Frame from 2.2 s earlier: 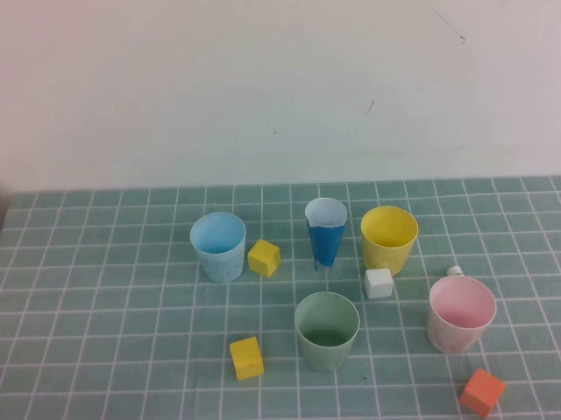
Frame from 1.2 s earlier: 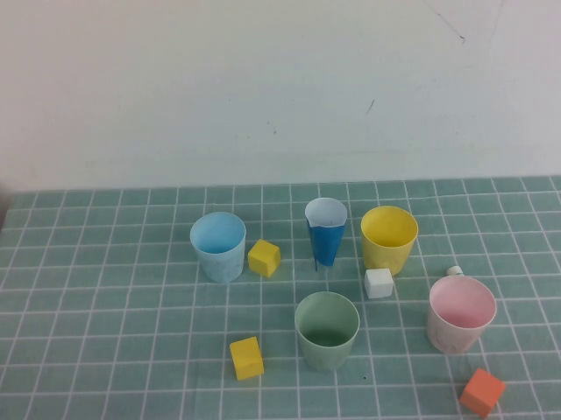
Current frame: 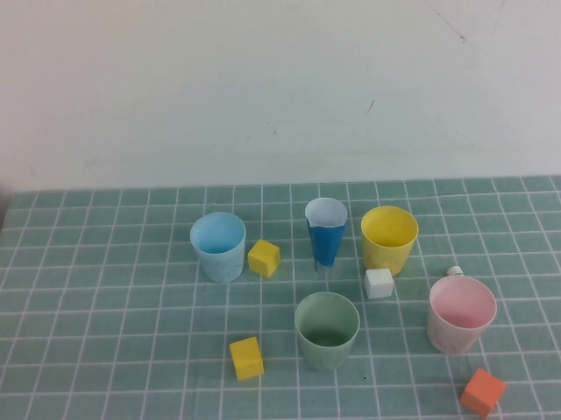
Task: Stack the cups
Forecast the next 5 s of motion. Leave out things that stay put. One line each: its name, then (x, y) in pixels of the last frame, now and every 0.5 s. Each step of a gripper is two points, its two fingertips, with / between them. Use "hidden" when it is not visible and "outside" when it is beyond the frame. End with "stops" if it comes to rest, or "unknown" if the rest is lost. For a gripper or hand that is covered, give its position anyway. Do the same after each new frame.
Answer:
light blue cup: (218, 247) (218, 247) (218, 247) (218, 247) (218, 247) (219, 248) (222, 253) (225, 258) (275, 267) (315, 277) (323, 289)
robot's left gripper: outside outside outside outside (122, 245)/(122, 245) (204, 195)/(232, 211) (195, 215)/(223, 228) (207, 248)/(209, 248) (242, 206)/(243, 206) (310, 257)/(310, 258) (304, 257)/(305, 257)

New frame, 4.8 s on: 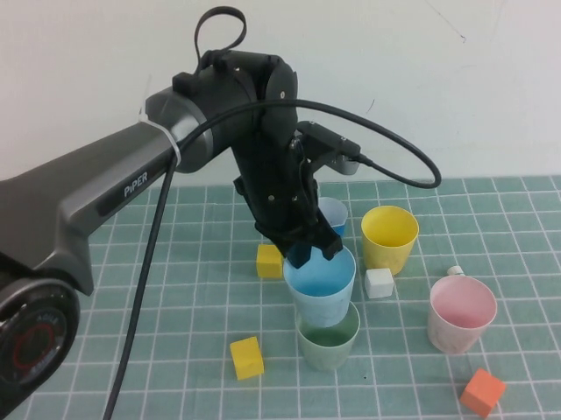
light blue cup: (320, 284) (327, 296) (328, 313) (327, 322) stops
yellow cup: (388, 240) (388, 240) (388, 240) (388, 240) (388, 240) (388, 240) (389, 240) (394, 236) (412, 241) (445, 264) (470, 286)
white cube: (379, 283) (379, 283) (379, 283) (379, 283) (379, 283) (379, 283) (379, 283) (381, 293) (384, 307) stops
robot's left gripper: (299, 260)/(299, 260) (306, 271)/(306, 271) (307, 290)/(308, 290) (294, 250)/(311, 262) outside (101, 127)/(101, 128) (106, 306)/(107, 306) (108, 319)/(108, 319) (105, 325)/(105, 325) (102, 329)/(102, 329) (102, 330)/(102, 330)
robot's right gripper: outside outside outside outside outside (468, 254)/(469, 252) (397, 210)/(416, 195) (389, 230)/(399, 221) (429, 155)/(430, 154) (476, 217)/(477, 215) (476, 257)/(477, 256)

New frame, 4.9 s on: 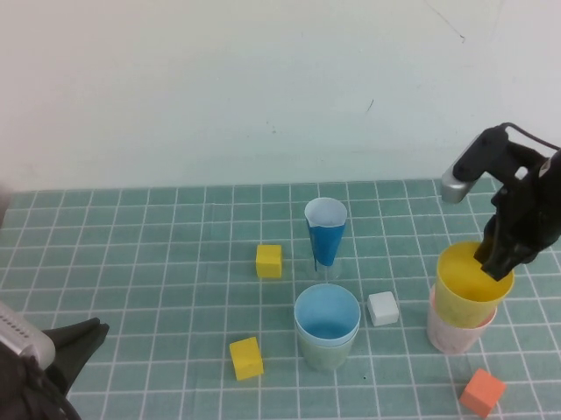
yellow cup: (472, 283) (466, 297) (457, 291) (443, 255) (430, 219) (393, 247) (357, 275) (321, 304) (324, 305) stops
pink cup: (461, 314) (460, 315) (453, 300) (436, 264) (420, 228) (387, 256) (354, 284) (321, 312) stops
robot's left gripper: (102, 329)/(102, 330) (103, 333)/(103, 333) (105, 331)/(105, 331) (106, 330)/(106, 330) (109, 332)/(109, 333) (112, 330)/(112, 330) (112, 331)/(112, 331) (112, 332)/(112, 332) (113, 329)/(114, 329) (115, 324)/(115, 325) (113, 329)/(113, 329)
robot's right gripper: (481, 258)/(482, 257) (471, 266)/(472, 265) (466, 283)/(482, 263) (468, 309)/(474, 301) (432, 212)/(434, 210) (339, 273)/(340, 271) (338, 278)/(342, 268) (352, 191)/(355, 183) (540, 76)/(540, 76) outside outside

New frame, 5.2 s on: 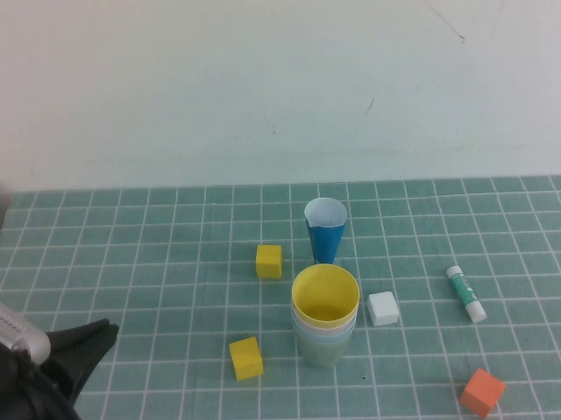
robot's left gripper: (113, 331)/(113, 331) (98, 354)/(98, 354) outside outside stops

